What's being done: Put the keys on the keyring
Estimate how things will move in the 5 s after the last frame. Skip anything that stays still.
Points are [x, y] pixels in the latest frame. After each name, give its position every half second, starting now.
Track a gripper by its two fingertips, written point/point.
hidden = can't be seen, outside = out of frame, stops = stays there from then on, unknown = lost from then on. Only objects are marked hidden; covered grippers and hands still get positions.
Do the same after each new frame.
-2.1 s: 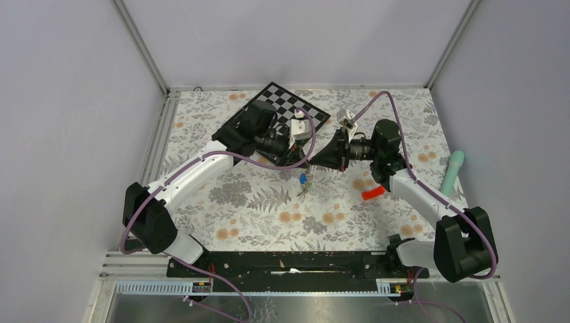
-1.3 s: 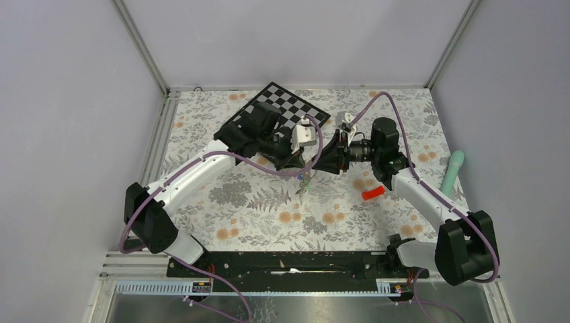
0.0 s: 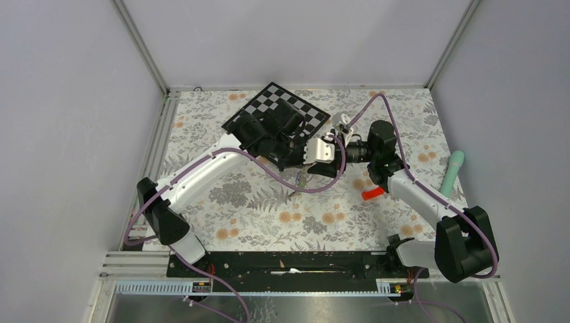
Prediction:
grey metal keyring plate: [301, 178] [305, 179] [305, 178] [305, 178] [308, 178] [310, 177] [309, 174] [310, 173] stops
key with blue tag: [297, 178] [300, 181] hidden [299, 183] [304, 185] [307, 183] [305, 178] stops
key with black tag: [293, 193] [298, 198] [302, 190] [299, 195] [306, 200] [309, 196] [305, 192] [309, 193] [304, 186] [304, 184] [304, 190]
robot's left gripper: [303, 167]/[303, 167] [304, 168]/[304, 168] [303, 168]/[303, 168] [292, 151]/[292, 166] [303, 161]/[302, 168] [306, 167]/[306, 167] [307, 165]/[307, 165] [308, 164]/[308, 164] [309, 159]/[309, 159] [310, 156]/[312, 159] [302, 144]/[305, 153]
robot's right gripper: [307, 170]/[306, 161] [306, 168]/[306, 164] [306, 166]/[306, 166] [307, 164]/[307, 164] [308, 161]/[308, 161] [309, 160]/[309, 160] [309, 156]/[309, 156] [309, 155]/[309, 155] stops

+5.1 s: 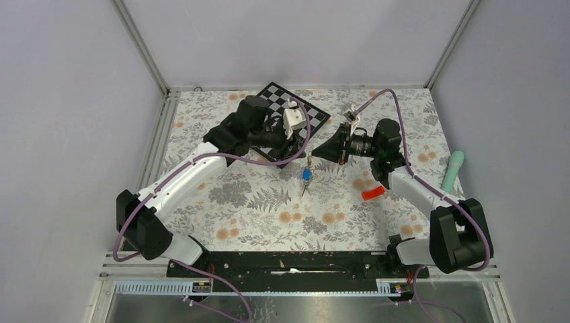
grey metal keyring plate: [308, 170] [310, 171] [310, 171] [308, 175] [298, 189] [286, 200] [285, 201] [286, 202] [298, 204] [303, 203] [304, 203]
key with green tag: hidden [308, 184] [306, 184] hidden [312, 202] [298, 215] [298, 215] [301, 216] stops
key with black tag: [304, 191] [305, 190] [305, 189] [306, 193] [305, 206] [305, 212] [305, 212] [305, 213] [309, 222] stops
key with yellow tag: hidden hidden hidden hidden hidden [263, 213] [263, 213] [261, 207] [271, 210] [277, 213] [278, 213]
robot's left gripper: [304, 146]/[306, 155] [311, 156]/[311, 161] [312, 159]/[312, 160] [307, 154]/[307, 154] [297, 163]/[297, 163] [248, 154]/[254, 167] [222, 161]/[233, 176] [223, 161]/[233, 178] [234, 169]/[240, 188] [252, 176]/[253, 195] [280, 190]/[274, 210]
robot's right gripper: [312, 152]/[312, 152] [312, 153]/[312, 153] [312, 154]/[312, 154] [312, 158]/[313, 156] [315, 159]/[315, 158] [306, 195]/[306, 183] [291, 212]/[288, 195] [289, 214]/[285, 200] [300, 211]/[299, 205] [312, 199]/[312, 199] [331, 185]/[332, 182]

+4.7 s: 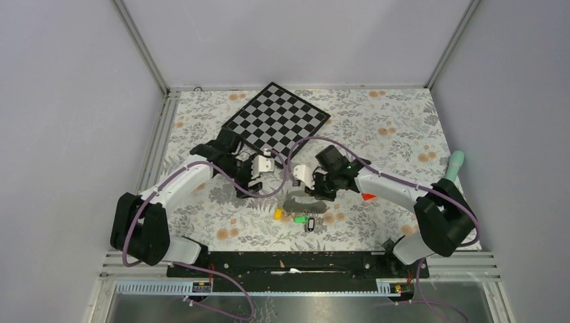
grey metal keyring plate: [304, 203] [304, 203] [305, 203] [301, 203] [294, 203] [291, 203] [291, 203] [291, 203] [290, 203] [289, 204] [296, 202]
key with green tag: [300, 220] [300, 220] [300, 220] [298, 221] [292, 222] [289, 223] stops
key with yellow tag: [278, 213] [278, 213] [278, 214] [272, 217] [263, 218] [260, 217] [260, 217] hidden hidden hidden hidden
robot's left gripper: [260, 178]/[260, 197] [283, 191]/[275, 209] [282, 201]/[274, 211] [271, 210]/[271, 210] [257, 210]/[257, 210] [257, 205]/[257, 205] [262, 202]/[259, 212] [257, 203]/[251, 221] [248, 207]/[242, 225] [249, 208]/[243, 226] [262, 200]/[258, 218]
robot's right gripper: [317, 198]/[317, 197] [333, 186]/[333, 184] [334, 189]/[335, 186] [334, 190]/[335, 187] [334, 190]/[335, 187] [333, 193]/[334, 189] [316, 193]/[321, 178] [288, 197]/[292, 181] [279, 200]/[282, 183] [281, 191]/[281, 189] [300, 185]/[300, 185]

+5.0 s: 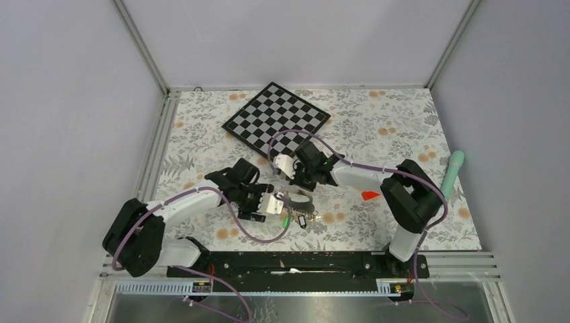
robot's left gripper: [263, 199]/[258, 217] [272, 198]/[269, 212] [273, 202]/[273, 203] [276, 199]/[275, 202] [271, 194]/[270, 210] [271, 201]/[271, 204] [269, 198]/[269, 198] [267, 197]/[267, 197] [251, 200]/[251, 200] [247, 209]/[247, 210] [247, 211]/[247, 217]
robot's right gripper: [300, 185]/[300, 185] [313, 178]/[313, 178] [313, 181]/[313, 181] stops

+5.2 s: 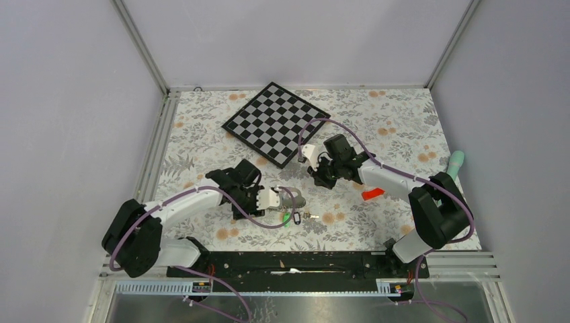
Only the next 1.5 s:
robot's left gripper: [248, 206]/[248, 218] [248, 187]/[251, 205] [227, 138]/[246, 154] [210, 121]/[234, 128]
robot's right gripper: [316, 184]/[316, 184] [318, 182]/[320, 177] [325, 157]/[342, 139] [346, 135]/[371, 125]

